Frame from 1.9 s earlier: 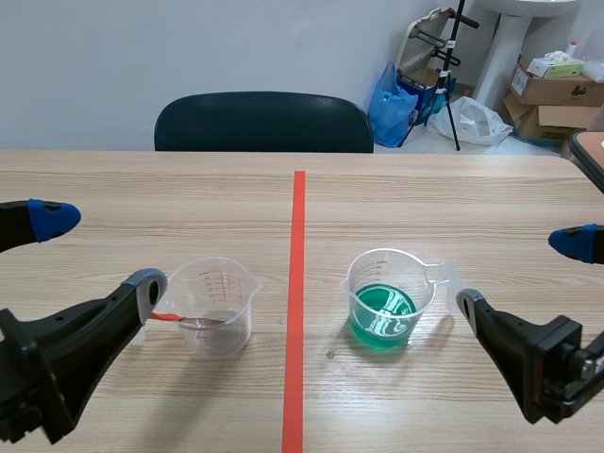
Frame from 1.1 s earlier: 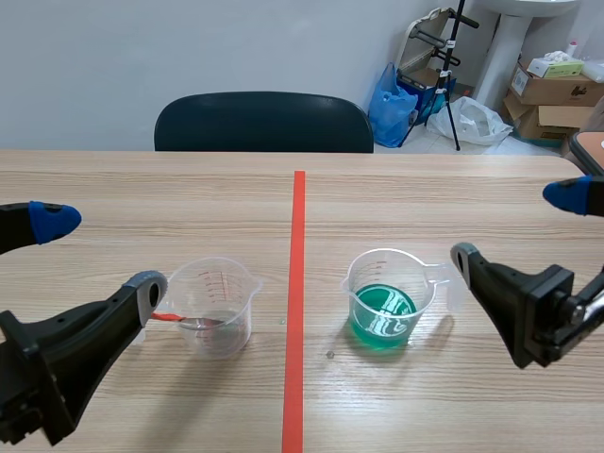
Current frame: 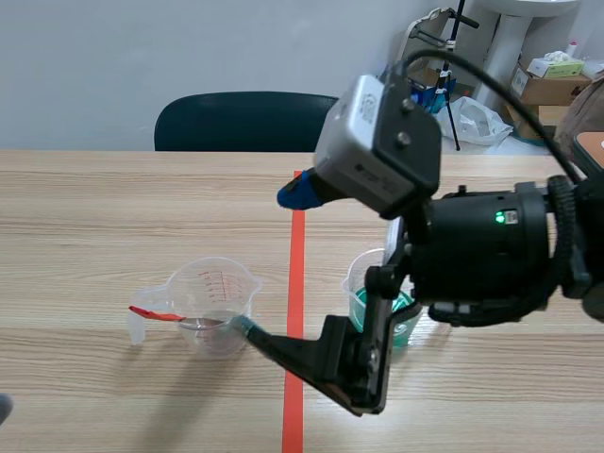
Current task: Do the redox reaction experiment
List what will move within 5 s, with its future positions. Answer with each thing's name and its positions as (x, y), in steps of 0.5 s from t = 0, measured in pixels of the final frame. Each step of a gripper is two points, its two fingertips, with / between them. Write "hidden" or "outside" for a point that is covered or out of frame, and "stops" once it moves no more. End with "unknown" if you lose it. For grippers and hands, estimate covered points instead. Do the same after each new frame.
metal plate with red tape tab: (188, 320) (188, 320) (192, 303) (196, 287) (199, 271) (189, 236) (166, 181) (152, 149) (150, 152) stops
robot's right gripper: (246, 314)/(291, 202) (175, 330)/(220, 223) (145, 312)/(194, 207) (180, 238)/(182, 234) (183, 231)/(184, 230) (150, 163)/(151, 162) (111, 54)/(113, 53) (110, 48)/(112, 47) stops

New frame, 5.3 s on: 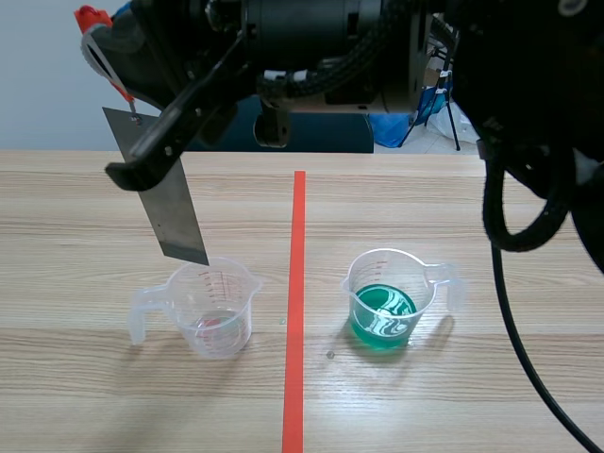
metal plate with red tape tab: (146, 153) (147, 153) (146, 153) (146, 153) (146, 153) (146, 153) (173, 151) (269, 159) (355, 166) (418, 170) (416, 169)
robot's right gripper: (109, 45)/(111, 44) (109, 45)/(111, 44) (109, 45)/(111, 44) (109, 45)/(111, 44) (109, 45)/(111, 44) (109, 45)/(111, 44) (131, 45)/(133, 44) (266, 68)/(267, 67) (388, 73)/(389, 72) (438, 84)/(439, 83) (438, 74)/(439, 73)

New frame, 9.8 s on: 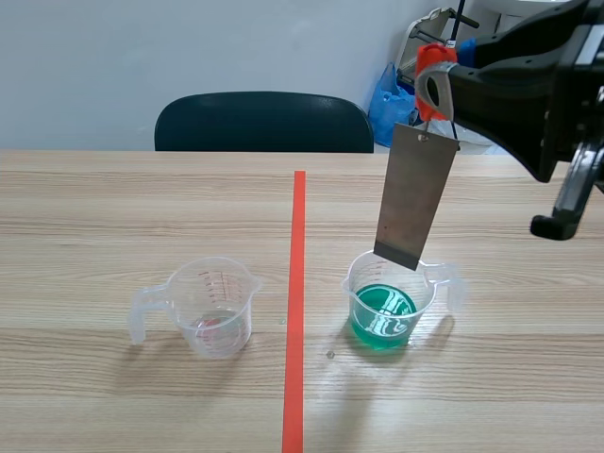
robot's left gripper: outside (85, 256)/(85, 256) (233, 247)/(233, 247) (322, 260)/(322, 260) (357, 242)/(357, 242) (348, 248)/(348, 248) (46, 254)/(46, 254) outside outside outside outside

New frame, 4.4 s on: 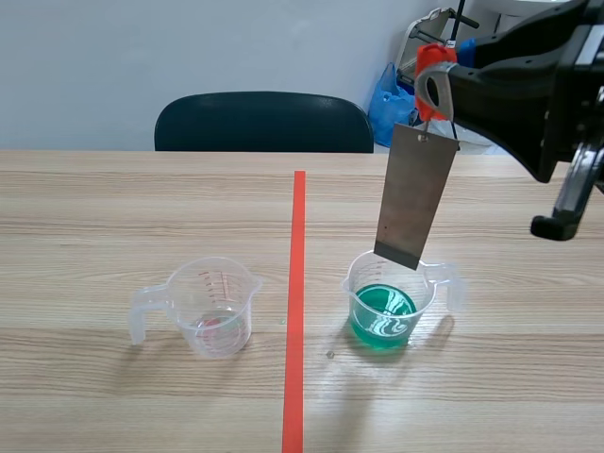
metal plate with red tape tab: (416, 169) (416, 169) (416, 169) (416, 169) (416, 169) (416, 169) (416, 169) (416, 169) (417, 172) (416, 201) (406, 233)
robot's right gripper: (438, 75)/(439, 74) (438, 75)/(439, 73) (438, 75)/(439, 73) (438, 75)/(439, 74) (438, 75)/(439, 74) (438, 75)/(439, 74) (438, 75)/(439, 74) (438, 75)/(439, 74) (438, 75)/(439, 74) (444, 117)/(445, 116) (425, 158)/(426, 157)

